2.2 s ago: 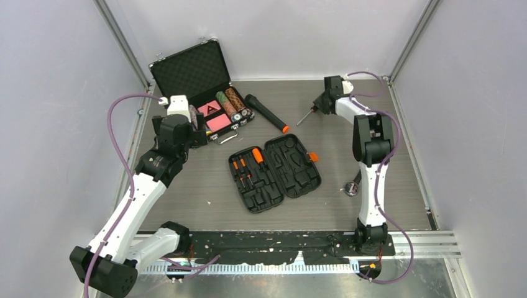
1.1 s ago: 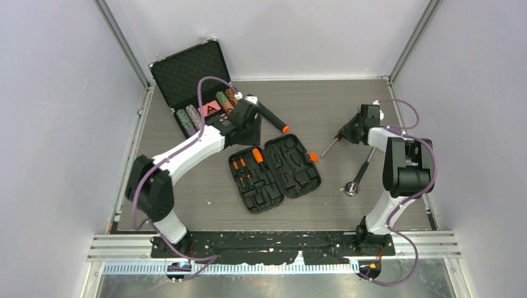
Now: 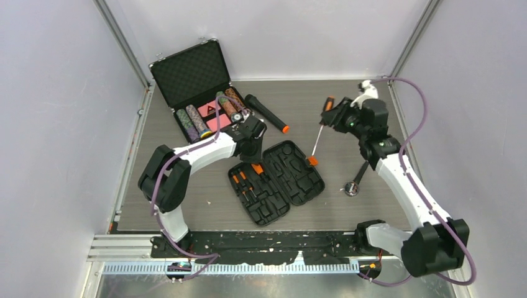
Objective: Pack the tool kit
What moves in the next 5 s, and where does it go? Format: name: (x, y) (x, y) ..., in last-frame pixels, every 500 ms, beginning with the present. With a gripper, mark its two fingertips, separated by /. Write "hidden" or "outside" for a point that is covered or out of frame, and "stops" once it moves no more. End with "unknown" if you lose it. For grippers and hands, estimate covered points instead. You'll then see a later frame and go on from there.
black and orange screwdriver: (322, 127) (302, 152) (294, 152) (290, 150) (284, 149) (278, 157) hidden hidden (279, 180) (274, 191) (272, 195)
robot's left gripper: (258, 164)/(258, 164) (248, 152)/(262, 153) (261, 165)/(278, 169) (282, 172)/(291, 175) (272, 172)/(272, 173) (248, 163)/(248, 163) (245, 161)/(245, 161) (243, 159)/(244, 163) (218, 153)/(237, 171) (211, 174)/(233, 175) (219, 177)/(240, 175)
robot's right gripper: (324, 115)/(328, 116) (301, 140)/(305, 140) (291, 140)/(296, 140) (289, 141)/(293, 141) (290, 138)/(307, 136) (297, 152)/(311, 129) (280, 174)/(286, 155) (275, 175)/(278, 168) (278, 193)/(284, 188) (267, 197)/(274, 193) (267, 205)/(274, 201)

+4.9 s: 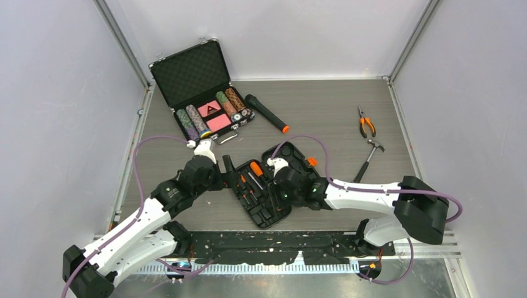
robot's left gripper: (219, 177)/(240, 175) (221, 178)/(241, 175) (232, 179)/(244, 177) (245, 173)/(250, 172) (250, 177)/(252, 177) (251, 180)/(252, 180) (252, 182)/(252, 182) (251, 173)/(253, 173) (250, 177)/(251, 177) (250, 178)/(250, 178) (252, 184)/(252, 184)

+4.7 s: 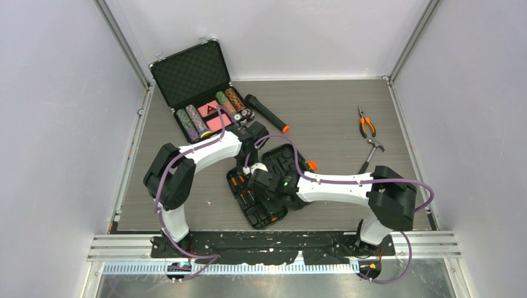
robot's right gripper: (268, 208)/(269, 207) (268, 209)/(269, 208) (268, 208)/(269, 208) (268, 208)/(269, 208) (268, 208)/(269, 208) (267, 208)/(268, 208) (261, 212)/(261, 212) (264, 212)/(268, 209) (260, 204)/(271, 197) (255, 211)/(265, 205) (259, 209)/(265, 206)

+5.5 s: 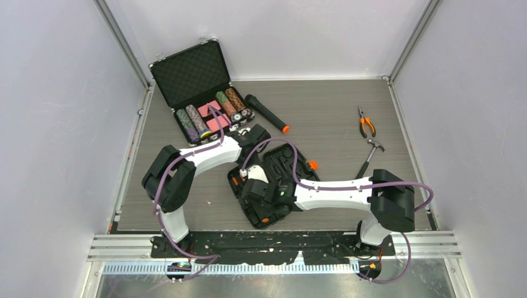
black and orange screwdriver: (259, 203) (268, 198) (277, 194) (279, 191) stops
open black tool case: (275, 185) (281, 180) (287, 176) stops
robot's left gripper: (253, 174)/(253, 174) (258, 171)/(259, 171) (262, 170)/(263, 169) (258, 169)/(265, 167) (250, 157)/(264, 153) (255, 167)/(264, 166) (256, 169)/(265, 169) (258, 169)/(264, 169) stops
robot's right gripper: (261, 209)/(267, 205) (274, 205)/(279, 201) (287, 199)/(289, 197) (292, 194)/(294, 193) (293, 195)/(300, 189) (293, 197)/(297, 194) stops

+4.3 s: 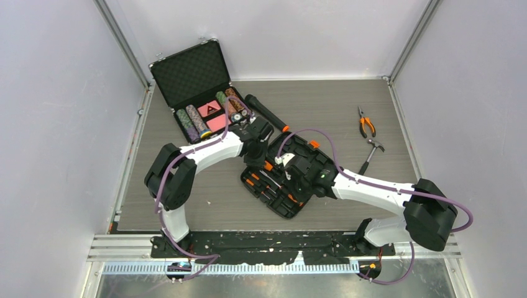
black and orange screwdriver: (280, 189) (280, 189) (280, 189) (280, 189) (279, 188) (278, 188) (278, 188) (273, 188) (259, 189) (252, 189) (252, 189)
open black tool case: (287, 175) (287, 175) (287, 175) (287, 175) (287, 175) (287, 175) (287, 175) (284, 177) (275, 182) (272, 185) (272, 185)
robot's left gripper: (259, 168)/(262, 168) (261, 171)/(263, 171) (261, 171)/(262, 171) (262, 172)/(262, 172) (262, 172)/(262, 172) (259, 170)/(263, 170) (234, 138)/(256, 137) (177, 140)/(204, 137) (160, 141)/(189, 136) (152, 147)/(182, 140) (143, 165)/(171, 158)
robot's right gripper: (294, 198)/(295, 197) (294, 198)/(295, 197) (294, 197)/(295, 197) (294, 198)/(294, 197) (288, 203)/(288, 203) (279, 206)/(279, 206) (296, 179)/(309, 173) (299, 187)/(311, 183) (266, 206)/(279, 201) (319, 161)/(344, 163) (342, 179)/(366, 184)

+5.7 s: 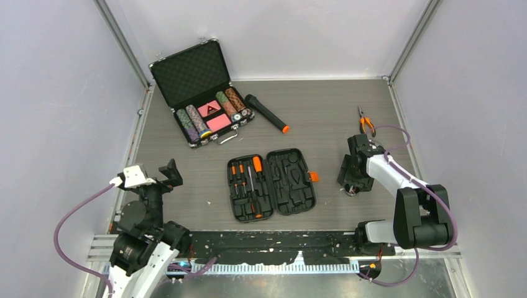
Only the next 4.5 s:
round silver tape measure: (351, 189) (342, 174) (322, 162) (294, 154) stops
robot's right gripper: (343, 184)/(360, 190) (342, 181)/(356, 186) (299, 143)/(313, 142) (286, 154)/(298, 151) (286, 156)/(299, 152) (284, 157)/(300, 152) (287, 149)/(298, 144) (287, 157)/(296, 153) stops

